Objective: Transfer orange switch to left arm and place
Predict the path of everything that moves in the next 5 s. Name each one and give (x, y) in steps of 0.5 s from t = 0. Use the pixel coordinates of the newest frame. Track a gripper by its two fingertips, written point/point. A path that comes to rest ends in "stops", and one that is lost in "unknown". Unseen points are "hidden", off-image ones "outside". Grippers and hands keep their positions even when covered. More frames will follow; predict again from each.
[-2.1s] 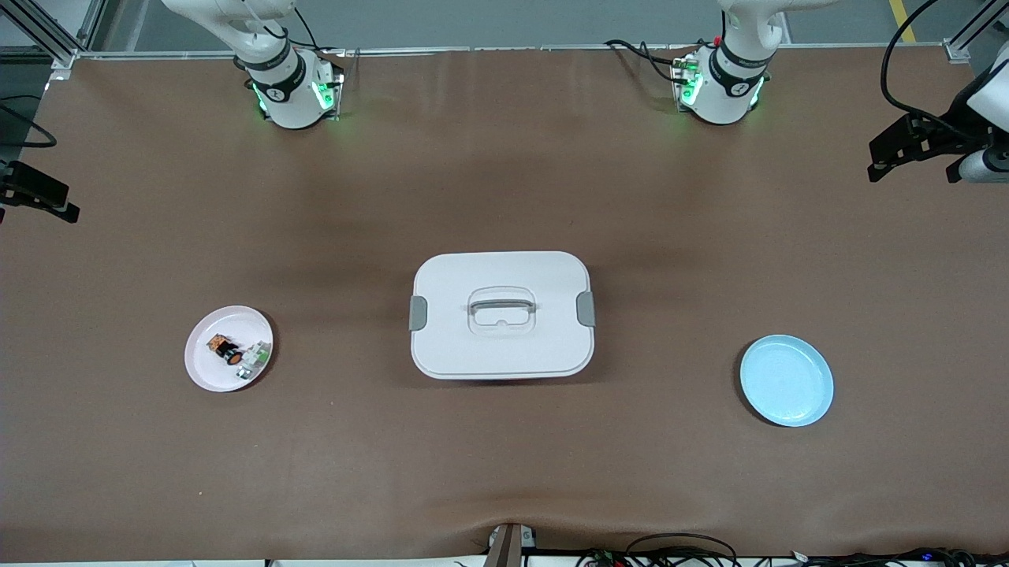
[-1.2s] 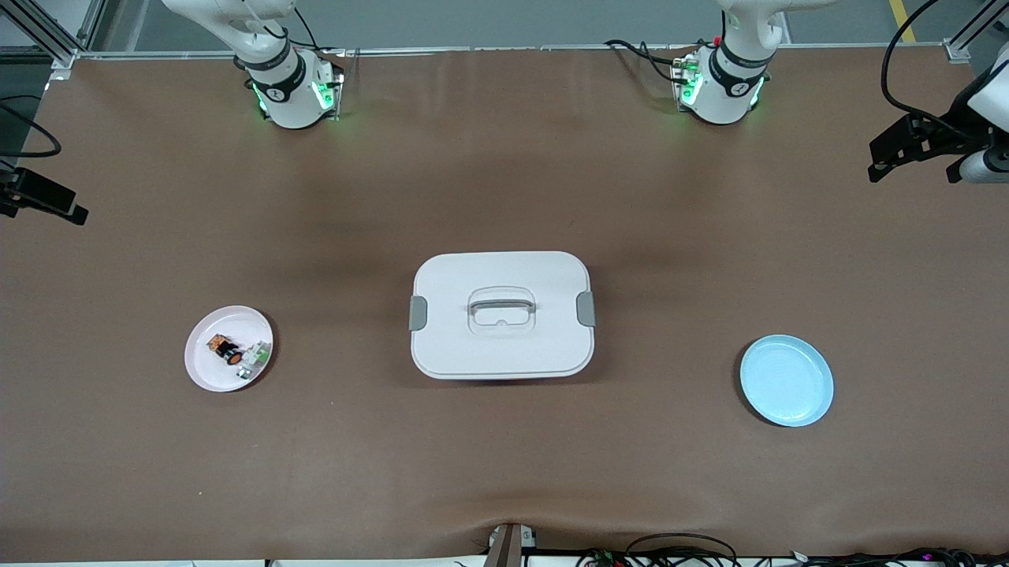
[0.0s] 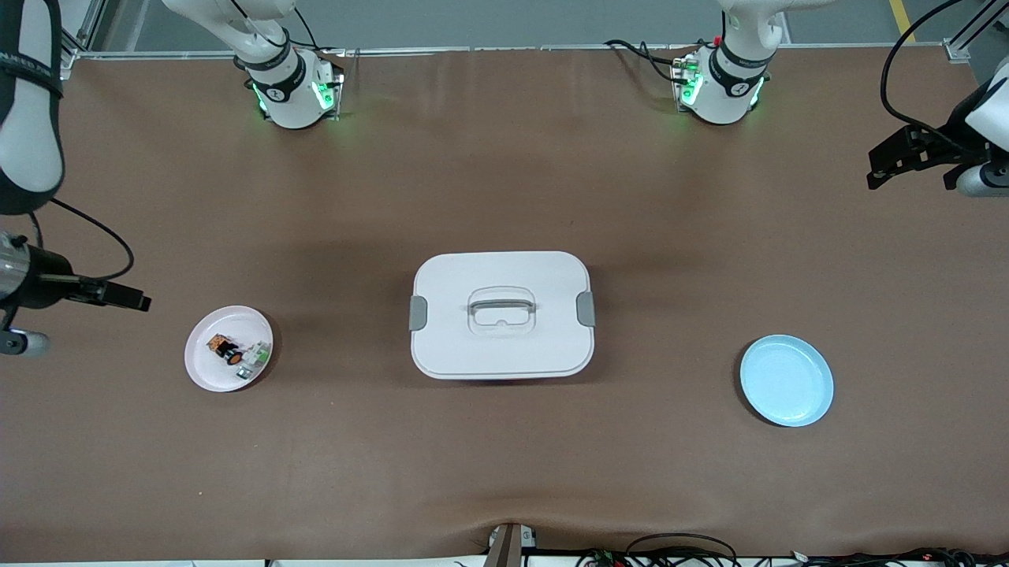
robot's right gripper: (94, 296)/(145, 305) (124, 317)/(169, 330) (156, 327)/(190, 350) (174, 338)/(204, 364) (184, 341)/(212, 367) (193, 343)/(221, 368) (199, 339)/(227, 364) (203, 337)/(230, 362) (207, 337)/(235, 361) stops

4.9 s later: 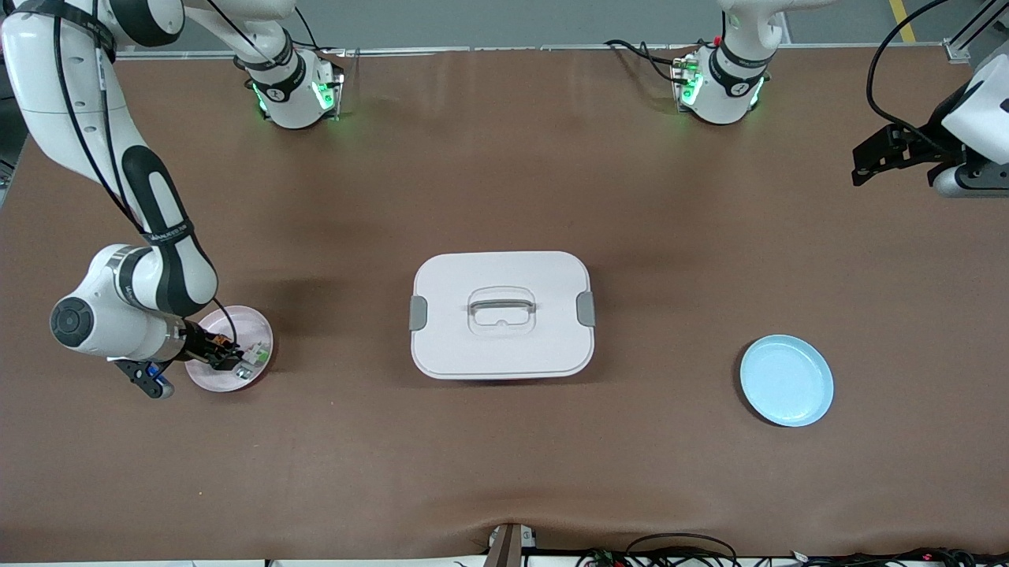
orange and black switch: (224, 348) (225, 334) (239, 313) (325, 294) (412, 275) (480, 261) (528, 250) (555, 244) (558, 243) stops
robot's left gripper: (856, 180)/(926, 181) (856, 180)/(925, 181) (836, 178)/(902, 180) (780, 166)/(841, 175) (722, 145)/(776, 164) (658, 144)/(708, 172) (613, 178)/(657, 206) (605, 207)/(645, 232) (594, 224)/(630, 245) (583, 235)/(617, 255) (569, 242)/(600, 259)
robot's right gripper: (214, 339)/(235, 357) (215, 322)/(236, 341) (230, 301)/(248, 325) (323, 280)/(337, 313) (413, 248)/(422, 288) (486, 244)/(491, 286) (538, 240)/(538, 284) (560, 223)/(561, 267) (563, 225)/(563, 269) stops

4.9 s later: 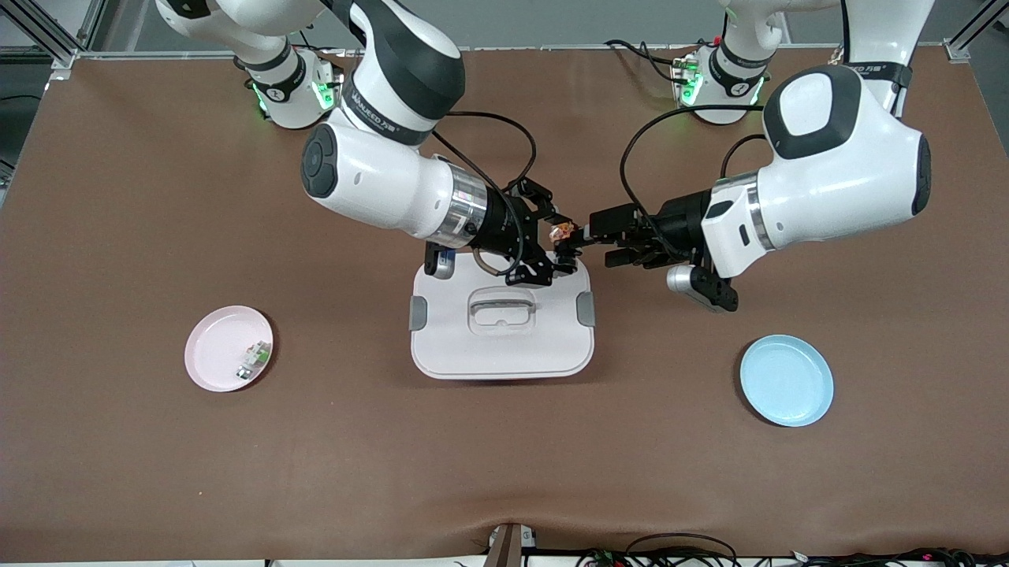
orange and black switch: (563, 241) (563, 241) (563, 242) (563, 243) (578, 261) (622, 284) (689, 292) (748, 300) (773, 325) (785, 351) (785, 364)
robot's left gripper: (572, 241)/(604, 259) (561, 239)/(589, 255) (556, 238)/(570, 246) (557, 239)/(570, 246) (568, 247)/(582, 254) (612, 271)/(628, 278) (683, 275)/(699, 283) (747, 283)/(762, 295) (776, 309)/(788, 323) (792, 341)/(800, 357) (794, 356)/(800, 372)
robot's right gripper: (568, 226)/(568, 270) (569, 227)/(568, 271) (569, 228)/(569, 272) (569, 228)/(569, 272) (568, 221)/(567, 279) (551, 224)/(558, 279) (483, 216)/(520, 252) (360, 241)/(412, 259) (213, 271)/(266, 283) (134, 257)/(190, 271) (75, 256)/(129, 269)

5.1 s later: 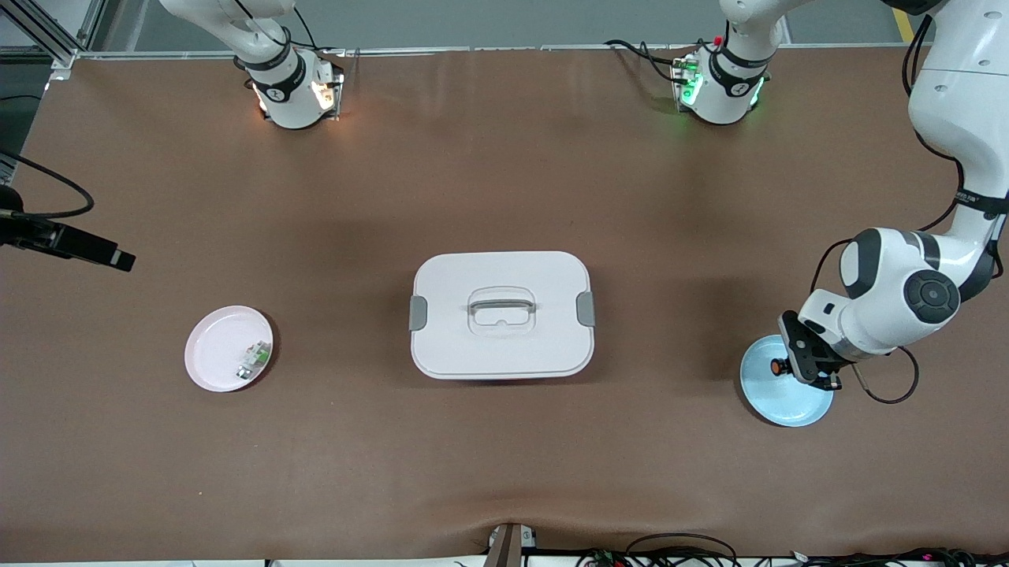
robot's left gripper: (794, 358)/(799, 373) (788, 365)/(792, 380) (793, 365)/(797, 380) (790, 365)/(794, 380) (792, 358)/(803, 397) (809, 345)/(828, 390) (826, 322)/(856, 367) (818, 298)/(860, 336) (827, 276)/(883, 301) (827, 260)/(893, 267) (865, 236)/(937, 233)
robot's right gripper: (77, 251)/(130, 263) (20, 251)/(75, 252) (50, 225)/(110, 223) (44, 230)/(110, 223) (50, 214)/(114, 207) (45, 214)/(109, 208) (40, 213)/(103, 211) (30, 216)/(94, 215) stops

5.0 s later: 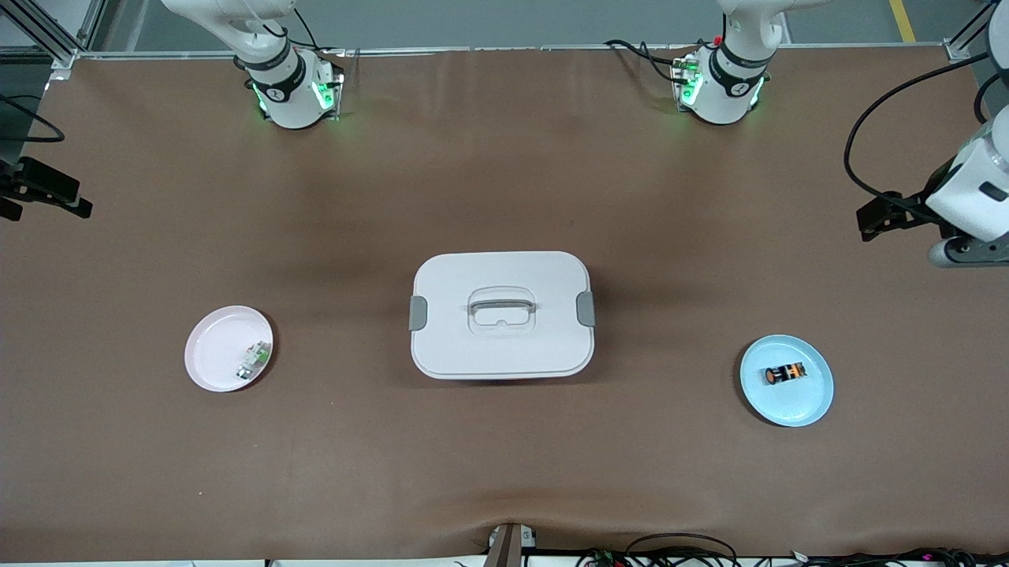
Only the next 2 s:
robot's left gripper: (865, 235)/(937, 233) (840, 197)/(909, 196) (841, 167)/(910, 166) stops

